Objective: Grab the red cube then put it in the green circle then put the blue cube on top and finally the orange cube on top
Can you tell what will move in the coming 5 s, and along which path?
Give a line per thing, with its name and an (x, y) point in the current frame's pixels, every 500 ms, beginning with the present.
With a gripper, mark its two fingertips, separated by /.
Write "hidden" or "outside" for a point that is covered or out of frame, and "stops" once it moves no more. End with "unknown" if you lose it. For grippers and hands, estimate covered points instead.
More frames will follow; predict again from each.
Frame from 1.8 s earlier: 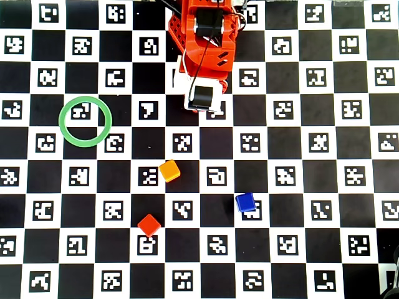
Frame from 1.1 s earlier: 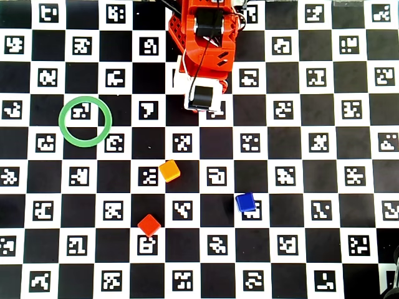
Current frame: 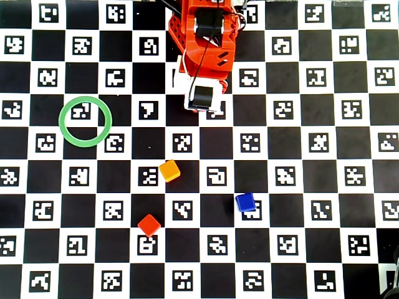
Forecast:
red robot gripper: (196, 111)/(199, 111) (196, 111)/(199, 111) (197, 112)/(201, 111) (205, 114)/(205, 112) (195, 136)/(191, 131) (185, 170)/(180, 160) (173, 211)/(173, 188) (145, 233)/(158, 203) (135, 234)/(155, 206) (132, 241)/(153, 211) (133, 245)/(155, 215)

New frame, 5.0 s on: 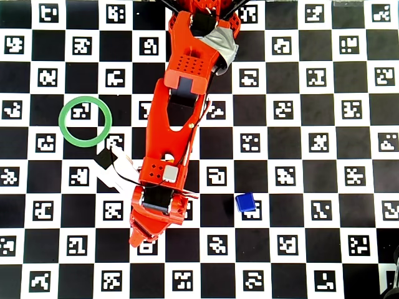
red cube: hidden hidden hidden hidden hidden hidden hidden (110, 139) (99, 118) (90, 112) (87, 113)
red robot gripper: (133, 245)/(155, 215) (135, 243)/(155, 216) (137, 240)/(155, 217) (139, 241)/(155, 217) (145, 239)/(156, 216) (148, 232)/(154, 211) (130, 194)/(134, 172) (108, 152)/(110, 130) (99, 129)/(99, 108) (89, 123)/(90, 103) (86, 123)/(87, 103)

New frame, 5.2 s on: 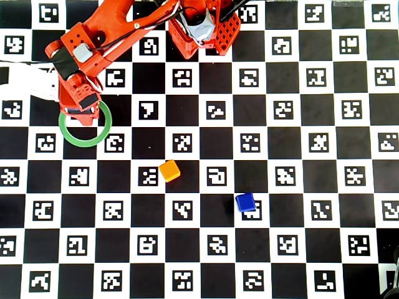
red robot gripper: (87, 125)/(87, 105) (83, 130)/(84, 108) (82, 132)/(84, 108) (82, 133)/(84, 108) (81, 139)/(84, 108) (77, 149)/(83, 107) (71, 147)/(78, 104) (87, 152)/(93, 109) (125, 174)/(131, 127) (197, 200)/(196, 153) (249, 217)/(243, 176)

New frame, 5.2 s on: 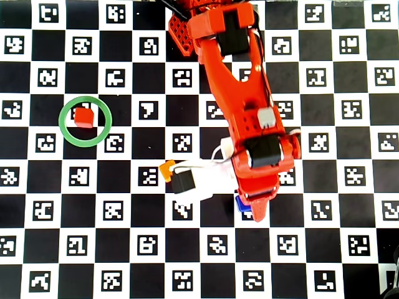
blue cube: (246, 202) hidden hidden hidden hidden hidden hidden hidden (180, 155) (114, 134) (84, 122)
red robot gripper: (259, 221)/(252, 184) (256, 225)/(250, 186) (254, 229)/(247, 189) (252, 232)/(245, 191) (250, 230)/(244, 192) (248, 217)/(245, 191) (250, 209)/(246, 186) (235, 194)/(233, 172) (179, 168)/(179, 146) (111, 147)/(113, 124) (79, 137)/(81, 113)

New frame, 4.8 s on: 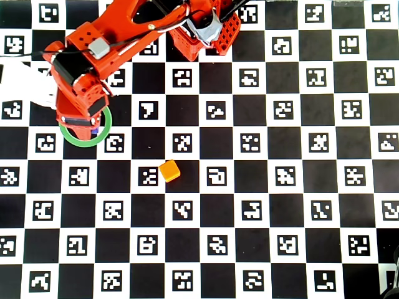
blue cube: (89, 125) (78, 118) (75, 114) (79, 115) (82, 114) stops
red robot gripper: (84, 139)/(86, 116) (71, 133)/(75, 110) (68, 130)/(71, 106) (74, 131)/(75, 106) (75, 130)/(78, 105) (75, 130)/(78, 105) (76, 130)/(78, 105) (78, 140)/(79, 104) (77, 148)/(79, 103) (75, 145)/(77, 102) (64, 146)/(69, 100)

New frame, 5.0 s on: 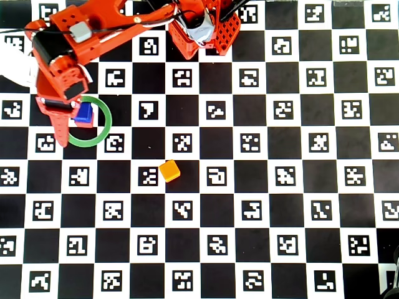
red robot gripper: (64, 146)/(69, 100) (99, 178)/(108, 128) (121, 184)/(137, 141) (139, 185)/(164, 150) (144, 178)/(170, 151) (156, 178)/(178, 157) (155, 180)/(178, 159) (154, 183)/(177, 161) (155, 183)/(177, 163) (158, 180)/(176, 163) (158, 180)/(176, 163)

